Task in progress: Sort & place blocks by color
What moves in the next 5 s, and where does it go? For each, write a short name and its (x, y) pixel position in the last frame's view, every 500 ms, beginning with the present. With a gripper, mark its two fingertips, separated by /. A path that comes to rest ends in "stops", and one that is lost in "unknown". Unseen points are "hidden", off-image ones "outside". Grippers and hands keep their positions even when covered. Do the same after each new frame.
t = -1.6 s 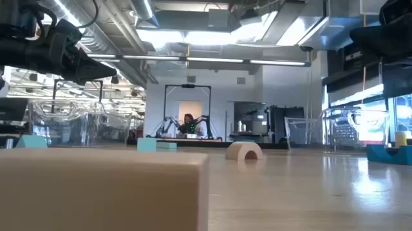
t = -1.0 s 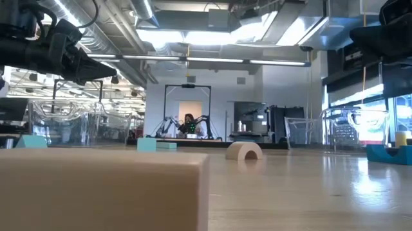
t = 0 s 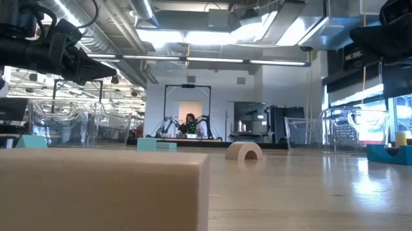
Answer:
robot's left gripper: (115, 71)/(115, 71) (115, 71)/(115, 71) (115, 71)/(115, 71) (111, 51)/(111, 51) (108, 45)/(108, 45) (113, 52)/(113, 52) (113, 54)/(113, 54) (110, 59)/(113, 55) (115, 58)/(120, 53) (115, 72)/(123, 68) (120, 89)/(129, 86)
robot's right gripper: (352, 31)/(350, 32) (340, 9)/(339, 10) (325, 35)/(324, 36) (325, 39)/(324, 40) (325, 48)/(325, 49) (325, 47)/(325, 48) (325, 47)/(325, 48) (325, 48)/(325, 48) (324, 64)/(324, 64) stops

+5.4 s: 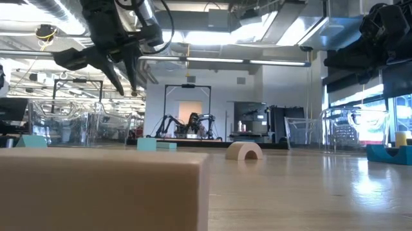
teal rectangular block: (147, 144) (147, 144) (148, 144) (150, 144) (150, 144) (150, 144) (150, 144) (149, 144) (146, 144) (124, 108) (111, 98)
robot's left gripper: (126, 93)/(136, 90) (133, 98)/(155, 89) (142, 131)/(168, 121) (138, 147)/(164, 140) (137, 156)/(163, 150) (138, 156)/(164, 150) (138, 156)/(163, 150) (132, 159)/(153, 155) (137, 153)/(150, 151) (123, 112)/(134, 110) (107, 98)/(116, 97)
robot's right gripper: (324, 63)/(324, 63) (324, 63)/(324, 63) (324, 63)/(324, 63) (324, 62)/(324, 63) (324, 62)/(324, 63) (324, 62)/(324, 63) (324, 62)/(324, 63) (339, 50)/(338, 51) (344, 51)/(343, 52) (344, 70)/(343, 71) (328, 58)/(328, 59)

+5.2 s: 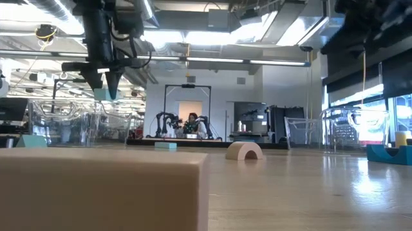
teal rectangular block: (106, 94) (97, 104) (94, 115) (89, 132) (86, 139) stops
robot's left gripper: (104, 99)/(113, 99) (95, 107)/(103, 108) (92, 120)/(100, 121) (89, 127)/(99, 129) (102, 102)/(112, 102) (114, 80)/(122, 76) (125, 66)/(130, 59) (122, 61)/(125, 52) (123, 59)/(123, 51) (123, 58)/(121, 51) (122, 57)/(120, 50)
robot's right gripper: (320, 51)/(320, 52) (300, 71)/(300, 71) (290, 75)/(290, 75) (290, 75)/(290, 75) (283, 68)/(283, 69) (281, 63)/(281, 63) (283, 62)/(284, 66) (286, 61)/(283, 66) (332, 76)/(323, 84) (342, 82)/(332, 89) (346, 106)/(336, 111)

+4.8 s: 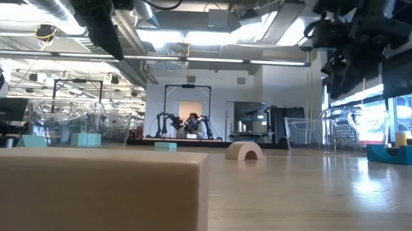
blue arch block: (391, 155) (391, 155) (391, 155) (391, 155) (391, 155) (391, 155) (391, 155) (390, 155) (374, 155) (350, 138) (324, 106)
robot's left gripper: (122, 57)/(120, 50) (122, 57)/(120, 50) (123, 57)/(120, 49) (129, 53)/(127, 45) stops
robot's right gripper: (343, 93)/(333, 99) (355, 117)/(343, 122) (389, 98)/(376, 107) (380, 100)/(368, 106) (387, 118)/(374, 122) (396, 135)/(382, 137) (388, 136)/(376, 138) (397, 155)/(384, 153) (373, 159)/(369, 159) (342, 139)/(341, 140) (330, 99)/(330, 99)

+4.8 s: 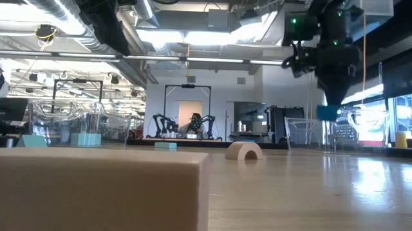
blue arch block: (328, 113) (318, 95) (329, 117) (341, 138) (342, 145) stops
robot's left gripper: (129, 53)/(127, 45) (146, 45)/(145, 39) (153, 41)/(153, 36) (153, 41)/(153, 36) (153, 42)/(153, 37) (149, 44)/(147, 37) (96, 71)/(100, 63) (90, 71)/(96, 63) (91, 71)/(96, 63) (72, 74)/(80, 67) (63, 76)/(71, 72)
robot's right gripper: (334, 113)/(333, 114) (330, 95)/(331, 95) (352, 116)/(353, 115) (354, 138)/(357, 138) (339, 125)/(344, 125) (295, 64)/(292, 69) (281, 44)/(276, 50) (271, 41)/(267, 47) (260, 50)/(257, 54) (256, 51)/(251, 59) (256, 50)/(251, 58)

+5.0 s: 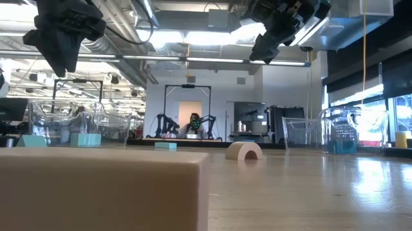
robot's left gripper: (63, 76)/(71, 72) (61, 76)/(68, 72) (53, 77)/(58, 72) (51, 99)/(63, 94) (47, 117)/(41, 109) (38, 129)/(19, 124) (41, 142)/(20, 141) (58, 150)/(44, 153) (59, 139)/(40, 141) (44, 144)/(25, 148) (41, 150)/(25, 157)

